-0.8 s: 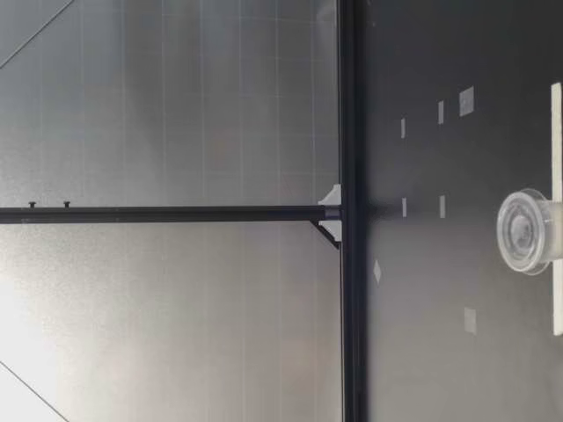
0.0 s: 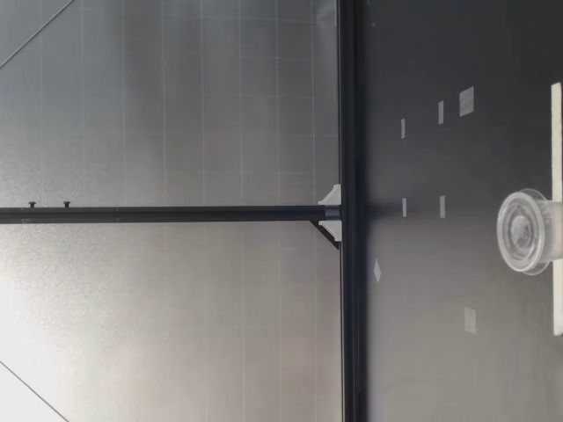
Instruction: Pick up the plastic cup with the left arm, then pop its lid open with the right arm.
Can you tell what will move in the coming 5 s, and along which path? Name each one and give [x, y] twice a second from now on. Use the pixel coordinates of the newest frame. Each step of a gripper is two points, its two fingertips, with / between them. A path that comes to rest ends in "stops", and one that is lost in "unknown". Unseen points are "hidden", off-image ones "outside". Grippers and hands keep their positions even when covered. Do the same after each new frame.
translucent plastic cup: [534, 231] [534, 231] [534, 231] [534, 231] [534, 231] [533, 233] [538, 230] [459, 243] [323, 267] [207, 287] [202, 294]
clear plastic lid: [521, 231] [521, 231] [521, 231] [521, 231] [521, 231] [519, 229] [528, 216] [450, 227] [310, 256] [190, 281] [171, 287]
left gripper: outside outside [341, 401]/[325, 383] [465, 334]/[438, 325] [536, 306]/[495, 299] [560, 274]/[519, 277] [561, 252]/[528, 251] [485, 254]/[457, 252] [355, 271]/[333, 270] [245, 284]/[229, 285] [237, 284]/[223, 287]
right gripper: outside outside [372, 181]/[367, 177] [439, 192]/[432, 189] [490, 203]/[483, 201] [520, 204]/[512, 202] [535, 201]/[528, 200] [459, 180]/[472, 181] [323, 148]/[370, 151] [198, 143]/[276, 153] [130, 189]/[219, 215]

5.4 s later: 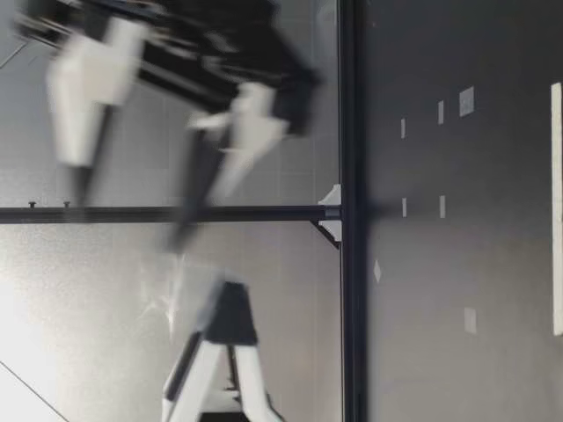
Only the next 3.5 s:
translucent plastic cup: [204, 299] [205, 297] [204, 295] [203, 294] [207, 292] [213, 292] [216, 292] [221, 291]
left gripper: [235, 283]/[222, 288] [235, 283]/[222, 288] [234, 282]/[222, 287] [234, 281]/[221, 286] [237, 280]/[224, 285] [244, 280]/[230, 285] [247, 280]/[233, 284] [252, 280]/[238, 284]
right gripper: [77, 215]/[174, 250] [123, 170]/[155, 187] [148, 149]/[153, 161] [160, 146]/[164, 159] [170, 145]/[172, 159] [176, 146]/[177, 160] [179, 146]/[180, 160] [181, 147]/[182, 161]

